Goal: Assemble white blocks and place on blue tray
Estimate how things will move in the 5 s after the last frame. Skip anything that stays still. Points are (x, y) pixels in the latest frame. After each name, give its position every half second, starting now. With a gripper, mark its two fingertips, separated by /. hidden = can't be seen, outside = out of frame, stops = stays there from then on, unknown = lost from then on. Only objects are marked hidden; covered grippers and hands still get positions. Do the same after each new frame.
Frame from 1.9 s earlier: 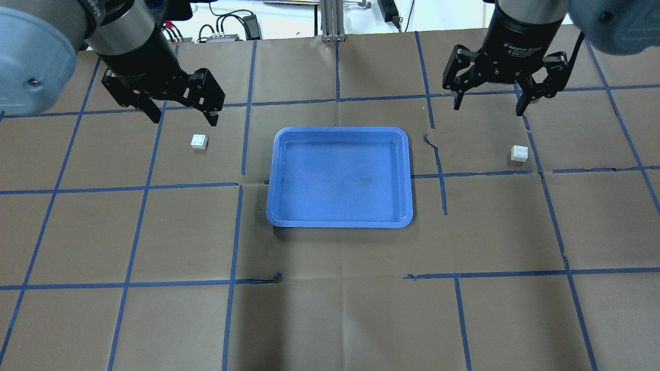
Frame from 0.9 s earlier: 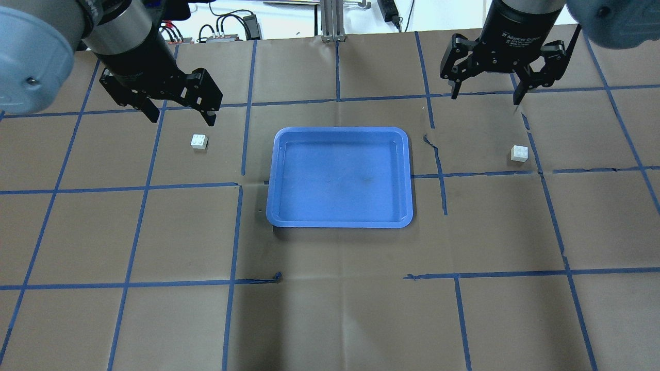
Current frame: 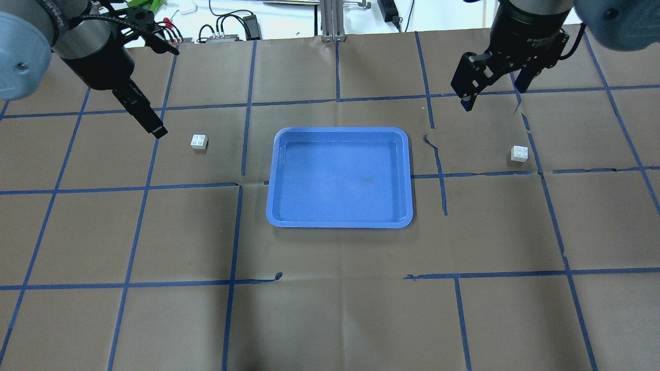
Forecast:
white block: (199, 142) (199, 142) (199, 142) (199, 142) (199, 142) (199, 142) (203, 132) (246, 128) (296, 139) (317, 157) (330, 177)
robot's left gripper: (141, 105)/(163, 134) (159, 97)/(157, 131) (169, 105)/(157, 135) (192, 120)/(180, 148) (199, 128)/(189, 154) (198, 137)/(194, 148) (199, 127)/(195, 138) (241, 122)/(237, 134) (291, 133)/(288, 146) (323, 154)/(321, 166) (328, 175)/(326, 188)
robot's right gripper: (468, 107)/(517, 90) (522, 109)/(547, 74) (593, 113)/(595, 75) (612, 117)/(605, 81) (581, 117)/(575, 84) (545, 144)/(543, 111) (531, 162)/(531, 132) (524, 164)/(525, 134) (523, 163)/(524, 135) (521, 163)/(522, 139) (520, 157)/(521, 143)

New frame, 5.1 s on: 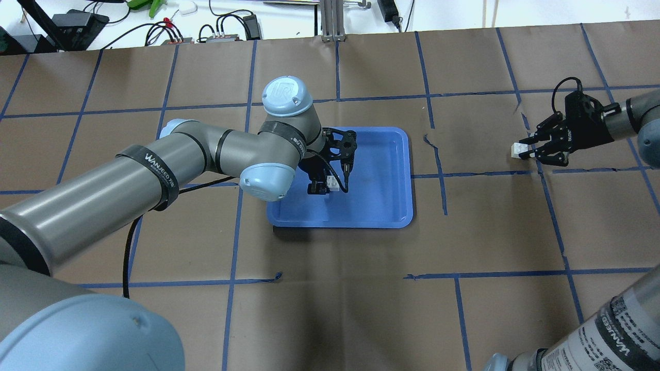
white block: (519, 150) (525, 140) (528, 118) (490, 123) (449, 130) (409, 138) (376, 152) (361, 164) (357, 170) (353, 175) (350, 180)
robot's left gripper: (328, 178)/(326, 190) (329, 178)/(328, 190) (329, 168)/(326, 193) (314, 144)/(311, 178) (275, 128)/(274, 166) (229, 123)/(236, 162) (195, 120)/(227, 151) (186, 117)/(234, 130) (178, 117)/(230, 118) stops
robot's right gripper: (520, 155)/(521, 144) (526, 146)/(526, 134) (529, 124)/(529, 111) (499, 118)/(498, 105) (455, 130)/(453, 116) (408, 145)/(405, 131) (373, 160)/(373, 146) (361, 170)/(361, 157) (356, 177)/(357, 164) (354, 181)/(355, 168) (349, 188)/(349, 175)

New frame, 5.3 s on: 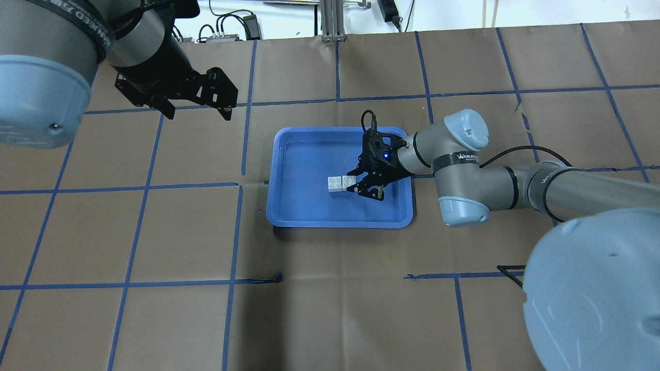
robot's right gripper: (349, 189)/(349, 176) (349, 190)/(349, 177) (348, 190)/(348, 178) (348, 190)/(348, 178) (347, 191)/(347, 177) (350, 196)/(351, 163) (357, 177)/(364, 145) (370, 165)/(390, 140) (389, 152)/(419, 135) (401, 138)/(441, 134) (421, 119)/(467, 119)

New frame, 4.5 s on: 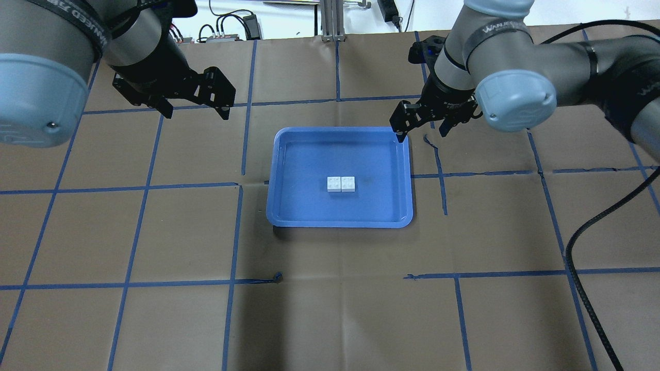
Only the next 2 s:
robot's right gripper: (400, 140)/(439, 134) (419, 121)/(465, 120) (442, 98)/(494, 100) (457, 89)/(513, 94) (452, 93)/(509, 97)

